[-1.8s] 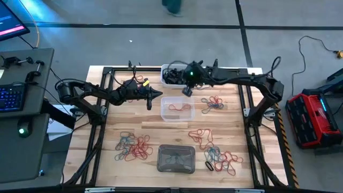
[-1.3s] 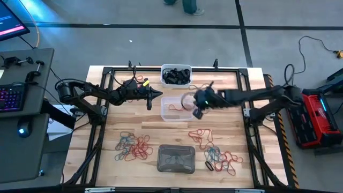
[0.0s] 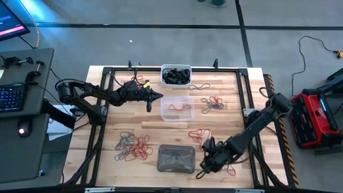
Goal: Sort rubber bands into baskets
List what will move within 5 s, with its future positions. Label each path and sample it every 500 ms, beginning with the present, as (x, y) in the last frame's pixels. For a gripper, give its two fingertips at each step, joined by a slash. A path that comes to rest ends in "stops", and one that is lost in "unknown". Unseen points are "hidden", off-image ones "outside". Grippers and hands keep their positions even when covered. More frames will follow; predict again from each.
robot's right gripper: (204, 162)/(207, 158) (207, 168)/(211, 164) (208, 168)/(211, 164) (210, 168)/(210, 168) (205, 145)/(205, 145) (199, 106)/(199, 106) (189, 82)/(189, 82) (190, 76)/(190, 76) (187, 74)/(187, 74) (186, 76)/(187, 76) (184, 79)/(187, 76)

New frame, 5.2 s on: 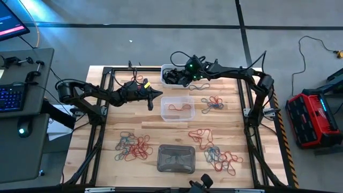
robot's right gripper: (184, 78)/(187, 76) (183, 76)/(183, 76) (177, 77)/(177, 77) (185, 81)/(185, 81) (190, 85)/(190, 85) (190, 87)/(190, 86) (188, 92)/(189, 90) (192, 97)/(193, 95) (198, 98)/(200, 95) (200, 93)/(201, 90) (198, 89)/(200, 84)

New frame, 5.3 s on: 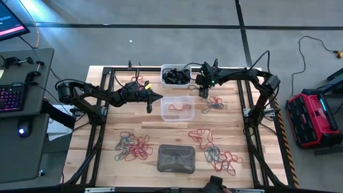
gray-blue rubber band: (199, 87) (200, 88) (204, 86) hidden (191, 117) (188, 136) (181, 142) (183, 143) (182, 147) (181, 153) (181, 152)
robot's right gripper: (199, 91)/(200, 87) (201, 91)/(201, 91) (202, 87)/(202, 87) (201, 94)/(201, 94) (194, 119)/(194, 119) (189, 139)/(189, 139) (185, 143)/(185, 143) (183, 142)/(183, 142) (180, 146)/(180, 146) (182, 156)/(182, 156) (181, 155)/(181, 155)

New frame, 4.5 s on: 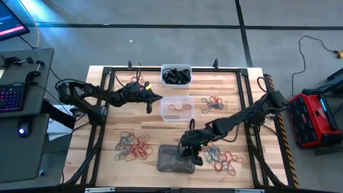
robot's right gripper: (182, 156)/(182, 156) (181, 155)/(181, 155) (181, 152)/(181, 152) (183, 153)/(183, 150) (187, 148)/(187, 148) (197, 127)/(197, 127) (202, 105)/(202, 105) (205, 98)/(207, 96) (207, 100)/(209, 97) (205, 100)/(207, 96) (206, 103)/(208, 99)

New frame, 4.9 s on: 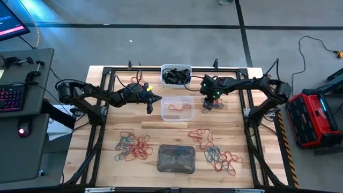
gray-blue rubber band: (212, 103) (212, 103) (206, 109) (199, 116) (188, 138) (179, 155) (177, 156) stops
gray-blue rubber band: (209, 108) (209, 108) (205, 112) (200, 116) stops
robot's left gripper: (162, 98)/(162, 98) (162, 98)/(162, 98) (162, 98)/(162, 98) (162, 98)/(162, 98) (162, 98)/(162, 98) (162, 104)/(162, 104) (160, 115)/(160, 115) stops
robot's right gripper: (206, 102)/(207, 98) (206, 103)/(206, 102) (203, 109)/(203, 109) (199, 120)/(199, 120) (186, 138)/(186, 138) (181, 154)/(181, 154) (179, 156)/(179, 156) (178, 157)/(178, 152) (187, 139)/(187, 139) (200, 123)/(200, 123) (206, 113)/(207, 112)

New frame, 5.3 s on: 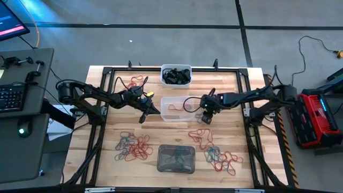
gray-blue rubber band: (201, 117) (201, 117) hidden hidden (182, 157) (181, 158) stops
robot's left gripper: (160, 114)/(160, 114) (160, 114)/(160, 114) (160, 114)/(160, 114) (160, 114)/(160, 114) (160, 115)/(160, 115) (161, 116)/(161, 116) (161, 115)/(161, 115) (157, 117)/(157, 117) (147, 122)/(147, 122) (136, 132)/(136, 132) (125, 133)/(125, 133)
robot's right gripper: (203, 114)/(206, 110) (203, 114)/(203, 114) (200, 123)/(200, 123) (187, 141)/(187, 141) (183, 151)/(183, 151) (184, 152)/(184, 152) (185, 157)/(185, 155) (185, 148)/(185, 148) (184, 132)/(184, 132) (189, 125)/(189, 125) (191, 125)/(191, 125)

